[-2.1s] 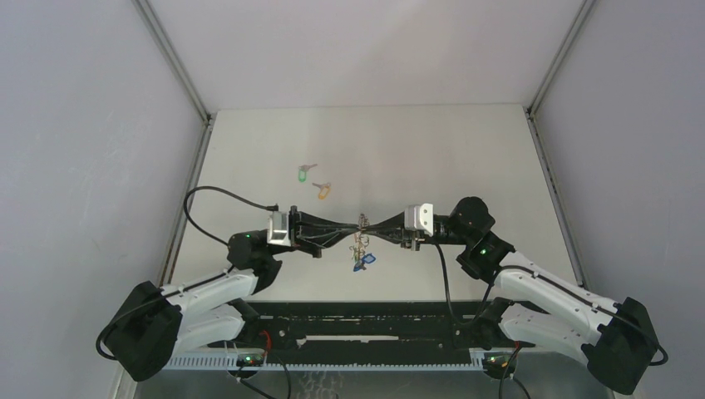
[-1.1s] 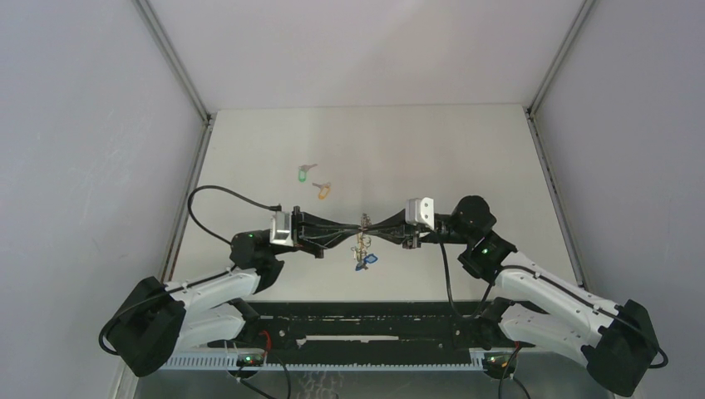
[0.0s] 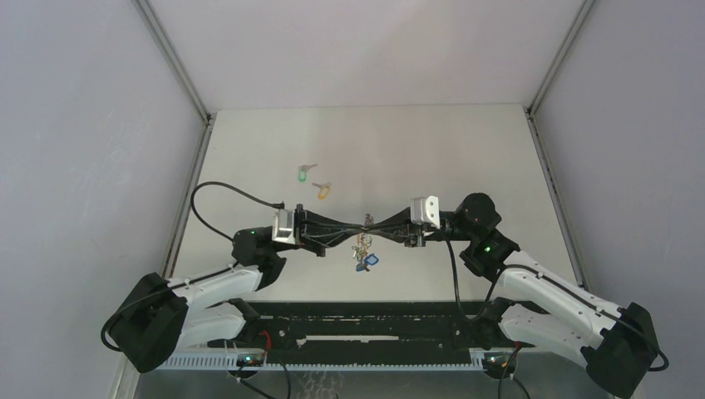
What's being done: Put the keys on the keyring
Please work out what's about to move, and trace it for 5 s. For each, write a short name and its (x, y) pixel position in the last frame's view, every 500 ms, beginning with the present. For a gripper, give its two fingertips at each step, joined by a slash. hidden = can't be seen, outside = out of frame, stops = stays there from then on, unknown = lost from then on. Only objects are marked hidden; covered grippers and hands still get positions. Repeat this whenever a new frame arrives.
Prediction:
robot's left gripper: (363, 228)/(363, 228) (363, 227)/(363, 227) (361, 226)/(361, 226) (361, 224)/(361, 224) (350, 213)/(351, 225) (348, 216)/(350, 230) (354, 224)/(356, 237) (358, 230)/(360, 243) (362, 232)/(364, 241) (365, 235)/(366, 240) (366, 238)/(366, 238)

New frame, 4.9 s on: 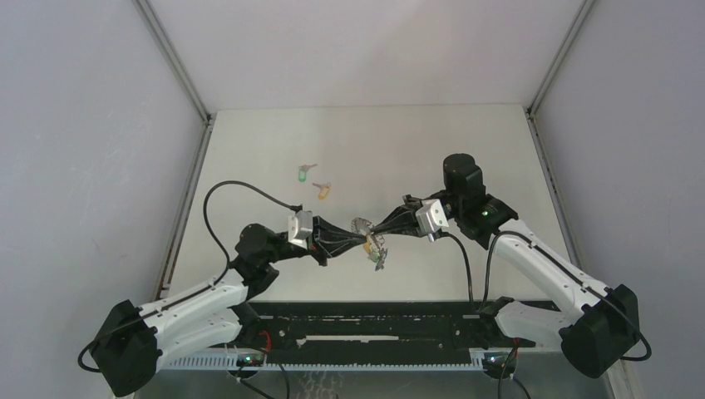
robot's left gripper: (366, 238)/(366, 238) (366, 237)/(366, 237) (368, 231)/(369, 237) (356, 220)/(360, 237) (361, 226)/(363, 232) (359, 225)/(361, 233) (360, 226)/(361, 230) (360, 227)/(360, 227) (361, 221)/(361, 221) (363, 224)/(363, 224) (363, 228)/(363, 228)
robot's right gripper: (370, 233)/(370, 232) (371, 233)/(371, 233) (371, 231)/(371, 230) (369, 228)/(368, 227) (363, 227)/(363, 226) (361, 227)/(361, 226) (360, 227)/(359, 226) (359, 225)/(359, 224) (366, 226)/(365, 216) (369, 225)/(368, 216) (364, 228)/(363, 221)

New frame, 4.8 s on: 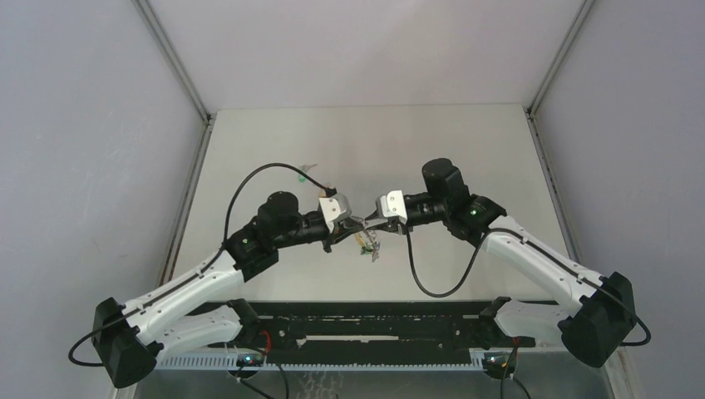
metal keyring with tagged keys: (367, 238) (368, 240) (369, 238) (371, 232) stops
robot's left gripper: (364, 227)/(364, 227) (363, 230)/(363, 230) (364, 232)/(364, 232) (345, 210)/(350, 219) (348, 206)/(354, 221) (357, 216)/(362, 232) (363, 218)/(365, 226) (364, 223)/(365, 227) (364, 223)/(364, 223) (367, 219)/(367, 219) (357, 212)/(362, 227)
robot's right gripper: (366, 228)/(364, 221) (363, 231)/(362, 226) (363, 230)/(362, 229) (372, 214)/(372, 213) (372, 211)/(372, 210) (370, 216)/(370, 215) (369, 223)/(369, 222) (369, 223)/(369, 222) (369, 224)/(369, 223) (373, 220)/(373, 219) (372, 216)/(372, 215)

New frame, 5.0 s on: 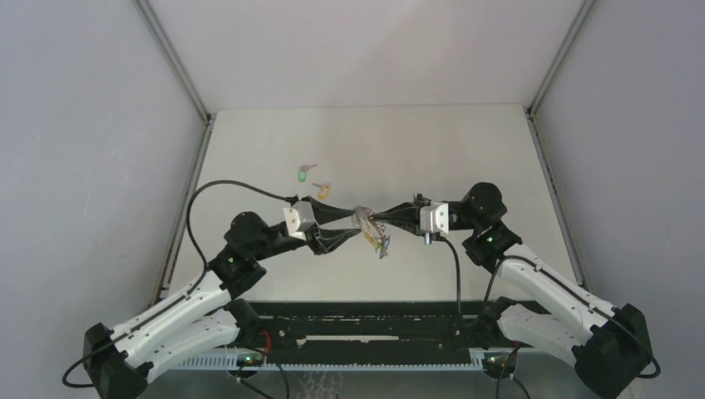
metal keyring with tagged keys: (371, 229) (371, 231) (370, 231) (369, 235) (370, 235) (370, 236) (370, 232) (352, 228) (338, 230) (337, 229) (339, 234)
robot's left gripper: (356, 212)/(361, 228) (363, 220)/(366, 230) (363, 217)/(366, 228) (366, 222)/(367, 225) (369, 222)/(369, 225) (368, 223)/(368, 224) (368, 223)/(368, 223) (350, 219)/(350, 219) (333, 218)/(333, 218) (333, 217)/(333, 217) (337, 227)/(337, 227)
robot's right gripper: (372, 216)/(372, 215) (370, 217)/(370, 216) (369, 218)/(369, 217) (368, 220)/(368, 219) (368, 222)/(367, 221) (367, 223)/(367, 222) (365, 220)/(365, 219) (364, 218)/(366, 206) (347, 242)/(349, 231) (345, 235)/(348, 224) (356, 231)/(358, 212)

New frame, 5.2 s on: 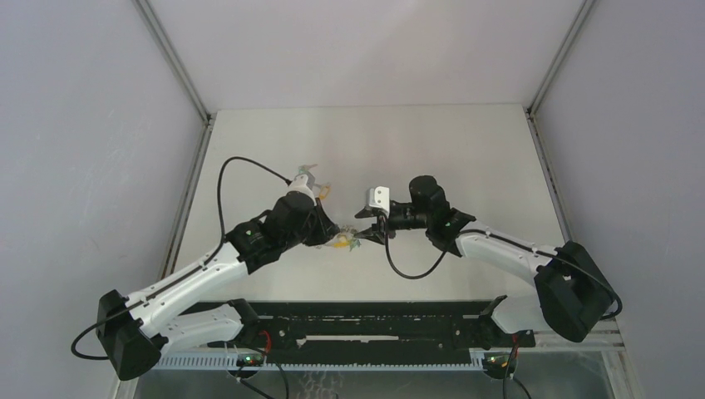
metal keyring with tagged keys: (340, 237) (344, 240) (349, 246) (353, 252) (354, 252) (354, 248) (354, 246) (355, 248) (357, 250) (356, 246) (356, 239)
robot's left gripper: (338, 229)/(338, 229) (340, 232)/(340, 232) (346, 239)/(346, 239) (348, 242)/(348, 242) (351, 241)/(351, 241) (350, 239)/(350, 239) (350, 237)/(350, 237) (351, 238)/(351, 238) (352, 239)/(352, 239) (353, 242)/(353, 242) (338, 223)/(346, 232)
robot's right gripper: (354, 235)/(354, 218) (354, 236)/(352, 221) (354, 236)/(353, 227) (354, 237)/(352, 230) (351, 239)/(349, 234) (349, 238)/(348, 234) (348, 234)/(348, 232) (350, 234)/(349, 229) (351, 238)/(350, 234) (352, 239)/(351, 238) (357, 227)/(357, 226)

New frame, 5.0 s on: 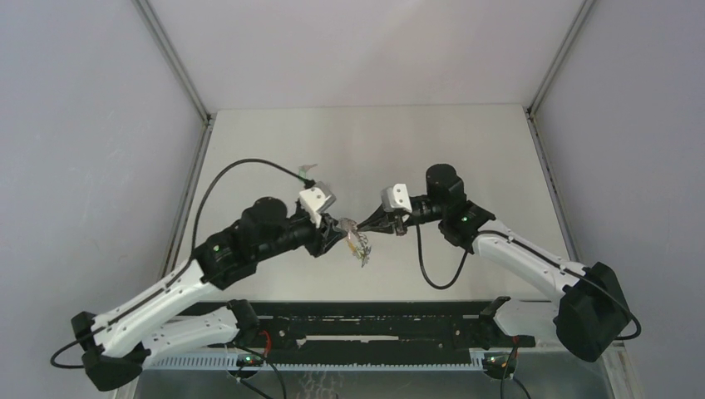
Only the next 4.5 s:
metal keyring with tagged keys: (356, 239) (359, 240) (363, 241) (367, 241) stops
robot's left gripper: (340, 223)/(347, 232) (338, 218)/(347, 225) (346, 219)/(352, 226) (350, 223)/(355, 234) (359, 234)/(361, 241) (362, 237)/(362, 237) (366, 239)/(366, 239) (356, 229)/(359, 242) (359, 220)/(363, 229) (362, 227)/(365, 234)
robot's right gripper: (357, 228)/(357, 227) (361, 221)/(360, 220) (363, 220)/(363, 219) (368, 227)/(368, 226) (370, 232)/(369, 231) (370, 233)/(370, 232) (369, 234)/(369, 233) (367, 231)/(366, 230) stops

